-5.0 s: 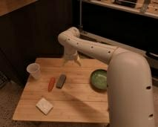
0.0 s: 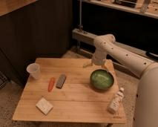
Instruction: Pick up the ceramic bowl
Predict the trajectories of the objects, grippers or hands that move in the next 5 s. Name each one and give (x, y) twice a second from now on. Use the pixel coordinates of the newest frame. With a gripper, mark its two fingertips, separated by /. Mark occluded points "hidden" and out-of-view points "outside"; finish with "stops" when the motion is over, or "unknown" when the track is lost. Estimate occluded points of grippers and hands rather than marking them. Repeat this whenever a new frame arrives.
robot's right gripper: (104, 72)/(84, 69) (105, 73)/(86, 71) (106, 75)/(86, 73) (107, 76)/(87, 74) (106, 77)/(87, 75) (105, 79)/(87, 77) (105, 79)/(87, 77) (103, 80)/(84, 80) (101, 81)/(83, 81) (99, 81)/(83, 82) (94, 82)/(87, 83)

